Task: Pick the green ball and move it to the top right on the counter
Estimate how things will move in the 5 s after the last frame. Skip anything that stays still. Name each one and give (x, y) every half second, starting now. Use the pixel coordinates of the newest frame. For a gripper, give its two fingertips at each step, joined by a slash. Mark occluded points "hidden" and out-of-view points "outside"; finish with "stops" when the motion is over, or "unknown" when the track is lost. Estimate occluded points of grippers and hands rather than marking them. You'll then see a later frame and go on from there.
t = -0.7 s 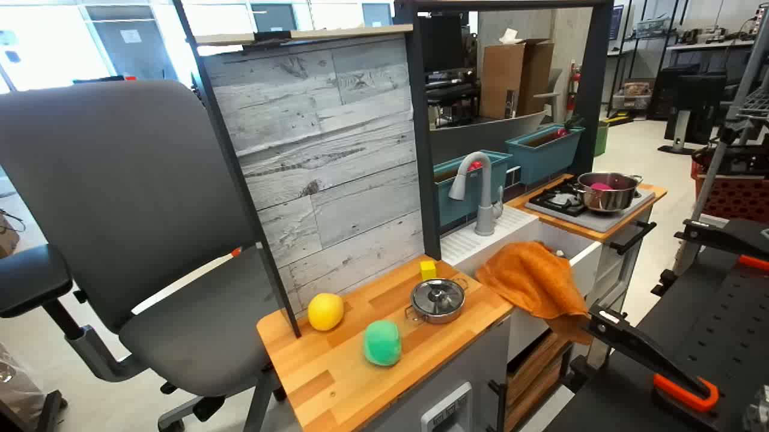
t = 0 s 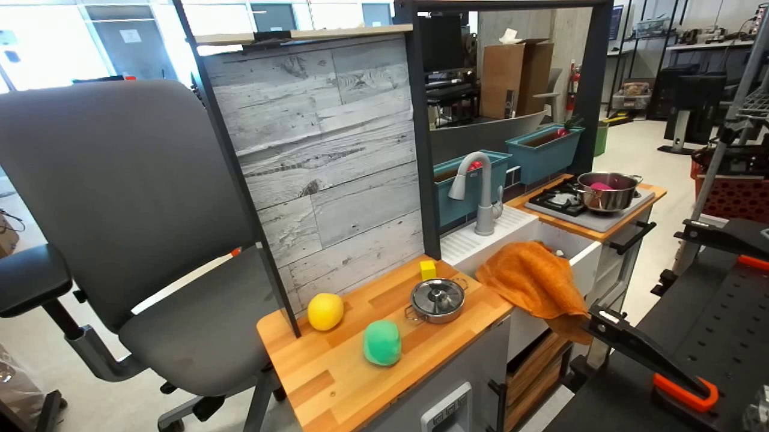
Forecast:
green ball: (382, 343) (382, 343) (382, 343) (382, 343) (382, 343) (382, 343) (382, 341) (375, 312) (394, 263) (409, 243) (402, 263)
gripper: outside (537, 52)/(476, 62) (446, 168)/(388, 193) (415, 222)/(367, 254) (412, 271)/(375, 304) (403, 316)/(369, 353) (394, 335)/(372, 358) (374, 322)/(364, 332) (399, 251)/(389, 257) (414, 231)/(402, 237) (418, 226)/(388, 238)

